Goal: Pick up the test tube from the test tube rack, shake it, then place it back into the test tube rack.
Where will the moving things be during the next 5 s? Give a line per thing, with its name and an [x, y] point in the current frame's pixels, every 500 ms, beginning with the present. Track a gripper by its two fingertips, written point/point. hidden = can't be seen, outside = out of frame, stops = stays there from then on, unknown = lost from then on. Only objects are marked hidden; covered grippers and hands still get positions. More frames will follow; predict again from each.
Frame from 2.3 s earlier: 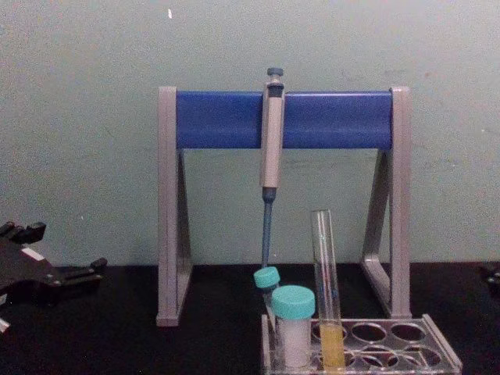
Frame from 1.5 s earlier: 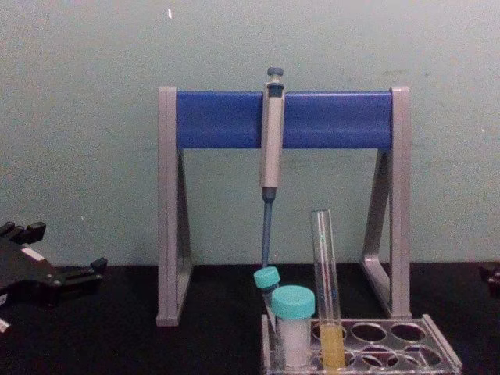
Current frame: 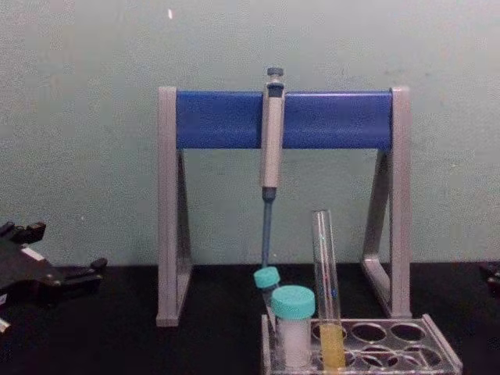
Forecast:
robot's right gripper: [484, 268]/outside [484, 268]/outside [469, 273]/outside [417, 283]/[473, 256] [361, 281]/[413, 257] [313, 275]/[362, 252] [295, 274]/[343, 252] [295, 274]/[342, 252] [300, 270]/[337, 253] [314, 265]/[328, 258] [315, 264]/[327, 259]

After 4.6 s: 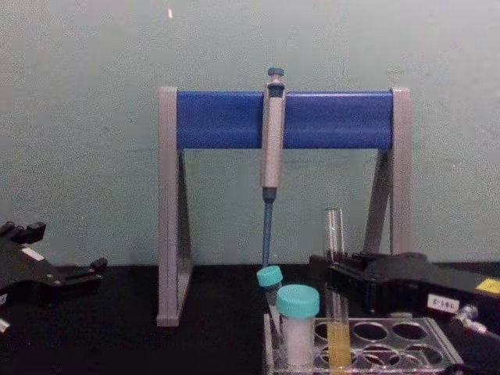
glass test tube with yellow liquid: [337, 302] [337, 302] [335, 298] [343, 286] [350, 237] [364, 214] [379, 200] [395, 187] [359, 195] [346, 190] [369, 178]
robot's right gripper: [315, 264]/[327, 259] [316, 264]/[327, 259] [316, 257]/[327, 251] [326, 246]/[337, 240] [334, 191]/[345, 185] [334, 145]/[346, 140] [336, 143]/[348, 139] [378, 142]/[390, 137] [352, 158]/[364, 153] [327, 137]/[339, 133] [355, 133]/[367, 129]

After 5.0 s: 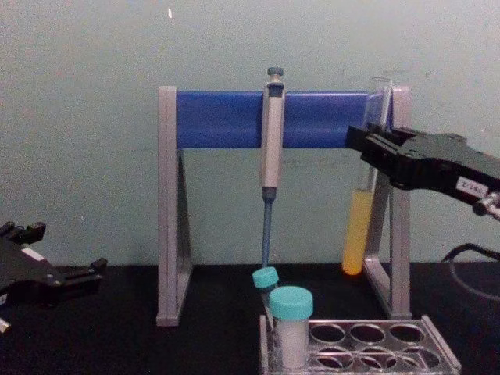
glass test tube with yellow liquid: [366, 177] [395, 193] [362, 195] [357, 187] [381, 183] [395, 204] [362, 198] [358, 177] [372, 178] [371, 179] [371, 187]
robot's right gripper: [352, 132]/[364, 129] [383, 154]/[395, 149] [346, 159]/[358, 155] [342, 138]/[355, 134] [366, 138]/[378, 134] [387, 157]/[399, 151] [339, 153]/[350, 149] [350, 132]/[362, 129] [360, 133]/[372, 130] stops

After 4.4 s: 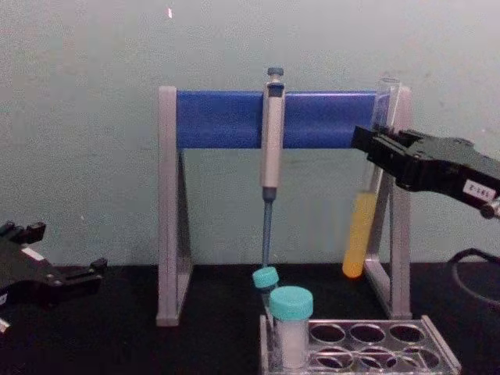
glass test tube with yellow liquid: [371, 178] [371, 186] [371, 193] [368, 206] [358, 235] [353, 250] [346, 267] [338, 284] [332, 301] stops
robot's right gripper: [360, 133]/[372, 130] [360, 133]/[372, 130] [361, 131]/[372, 127] [352, 153]/[362, 148] [340, 184]/[350, 178] [336, 198]/[345, 191] [326, 216]/[336, 209] [318, 241]/[328, 234] [312, 263]/[322, 256] [312, 269]/[322, 262] [306, 274]/[325, 261]

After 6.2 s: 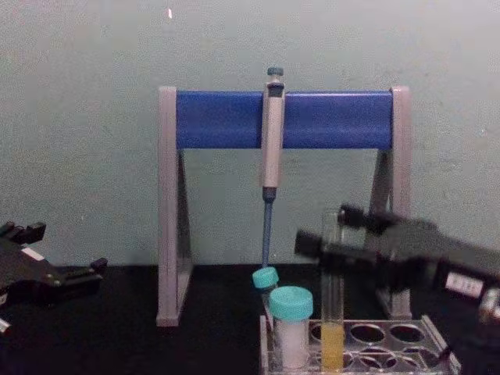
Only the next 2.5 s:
robot's right gripper: [299, 243]/[343, 214] [395, 140]/[451, 121] [449, 256]/outside [443, 323]/outside [444, 320]/outside [444, 319]/outside

